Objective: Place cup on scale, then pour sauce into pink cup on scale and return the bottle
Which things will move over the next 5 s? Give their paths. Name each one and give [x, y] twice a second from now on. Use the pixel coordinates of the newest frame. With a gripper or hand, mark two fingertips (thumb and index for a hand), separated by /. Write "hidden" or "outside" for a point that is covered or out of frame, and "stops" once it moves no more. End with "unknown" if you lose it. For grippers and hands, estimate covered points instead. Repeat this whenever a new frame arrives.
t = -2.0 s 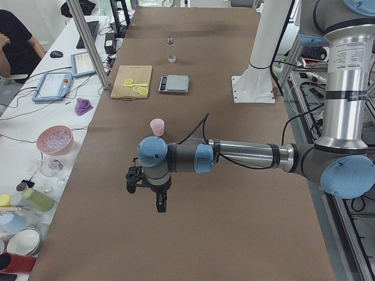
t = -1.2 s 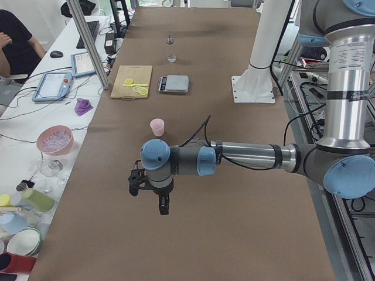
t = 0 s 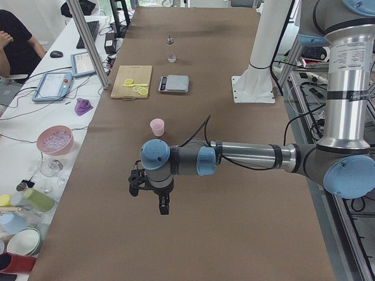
robot's left gripper: [166, 210]/[167, 188] [166, 210]/[167, 188] [165, 210]/[166, 188] [163, 207]/[164, 186] [143, 182]/[144, 162] [144, 141]/[143, 125] [154, 133]/[153, 121] [156, 135]/[155, 124] [159, 134]/[158, 124] [158, 134]/[158, 126] [158, 133]/[158, 130]

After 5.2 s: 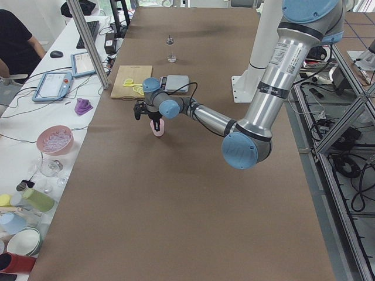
pink plastic cup: [157, 127] [156, 116] [156, 104] [163, 93] [170, 82] [174, 76] stops
robot's left gripper: [158, 131]/[158, 130] [158, 124]/[158, 123] [158, 106]/[158, 106] [167, 85]/[166, 85] [174, 76]/[174, 75] [178, 77]/[178, 77] [179, 78]/[179, 78] [180, 78]/[179, 76] [182, 75]/[175, 67] stops
robot's right gripper: [185, 4]/[186, 0] [185, 4]/[186, 0] [185, 4]/[186, 0] [185, 4]/[186, 1] [185, 4]/[186, 1] [185, 4]/[186, 1] [185, 4]/[186, 1] [185, 4]/[186, 0] [183, 4]/outside [178, 3]/outside [178, 7]/[173, 3]

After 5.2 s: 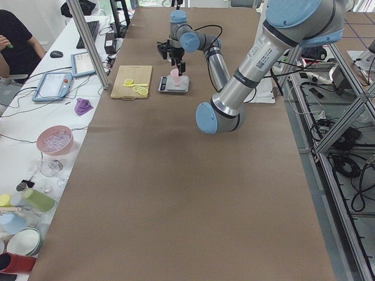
person's left hand: [8, 41]/[11, 44] [9, 40]/[12, 43] [9, 38]/[12, 41] [5, 37]/[8, 40] [4, 39]/[7, 41] [3, 38]/[6, 41] [4, 35]/[6, 37] [5, 36]/[8, 38] [7, 37]/[10, 40] stops
robot's right gripper: [178, 11]/[173, 7] [180, 28]/[175, 23] [182, 33]/[177, 27] [185, 36]/[180, 30] [184, 41]/[179, 34] [182, 45]/[177, 38] [180, 49]/[175, 42] [177, 50]/[173, 43] [176, 51]/[173, 44] [175, 53]/[171, 47] [174, 54]/[170, 47]

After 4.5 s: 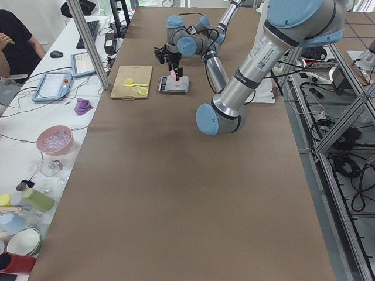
person's left hand: [9, 39]/[12, 41] [9, 39]/[12, 41] [10, 39]/[13, 42] [10, 39]/[13, 42] [9, 38]/[12, 41] [8, 37]/[11, 39] [7, 35]/[10, 38] outside outside outside [2, 33]/[4, 34]
robot's left gripper: [177, 81]/[171, 71] [177, 81]/[171, 71] [177, 81]/[171, 71] [177, 81]/[171, 72] [177, 81]/[171, 72] [177, 81]/[171, 72] [178, 81]/[171, 72] [178, 81]/[171, 72] [177, 81]/[171, 71] [171, 80]/[164, 70] [158, 92]/[154, 81]
robot's right gripper: [175, 53]/[171, 47] [174, 54]/[170, 47] [173, 53]/[169, 47] [173, 54]/[169, 47] [171, 54]/[168, 48] [171, 54]/[168, 49] [170, 54]/[168, 49] [169, 53]/[166, 48] [165, 50]/[162, 45] [159, 49]/[156, 43] [158, 46]/[155, 39]

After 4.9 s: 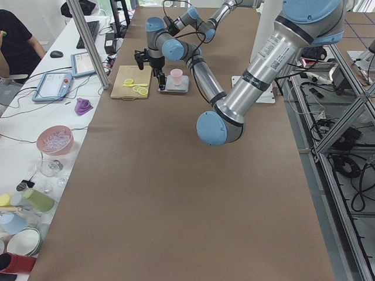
person's left hand: [2, 32]/[4, 34] [4, 34]/[6, 36] [6, 36]/[8, 39] [9, 37]/[12, 41] [13, 36]/[17, 45] [13, 37]/[18, 45] [13, 38]/[19, 45] [13, 40]/[19, 47] [13, 42]/[19, 50] [13, 43]/[19, 53] [13, 44]/[18, 55]
robot's left gripper: [160, 89]/[156, 78] [151, 109]/[151, 97] [146, 123]/[148, 111] [145, 130]/[147, 117] [144, 131]/[146, 118] [143, 133]/[145, 120] [143, 135]/[145, 122] stops
robot's right gripper: [158, 47]/[155, 40] [159, 48]/[155, 40] [166, 56]/[162, 48] [166, 55]/[163, 46] [167, 52]/[164, 43] [168, 53]/[166, 45] stops

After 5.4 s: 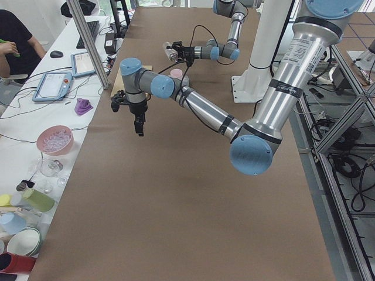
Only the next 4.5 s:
clear glass sauce bottle: [171, 52] [167, 50] [164, 47] [162, 40] [159, 33] [157, 29] [158, 31] [159, 33] [161, 34] [163, 36]
robot's left gripper: [142, 136]/[144, 122] [141, 135]/[143, 122] [140, 133]/[143, 120] [139, 130]/[142, 117] [135, 136]/[140, 122] [131, 151]/[138, 136] [129, 152]/[137, 137] [130, 153]/[137, 138] stops
robot's right gripper: [168, 56]/[167, 47] [166, 57]/[164, 48] [162, 53]/[160, 43] [161, 45]/[158, 37] [157, 37]/[156, 30] [155, 34]/[155, 28] [156, 35]/[156, 30] [158, 36]/[158, 32] [161, 38]/[161, 33] [161, 40]/[161, 36]

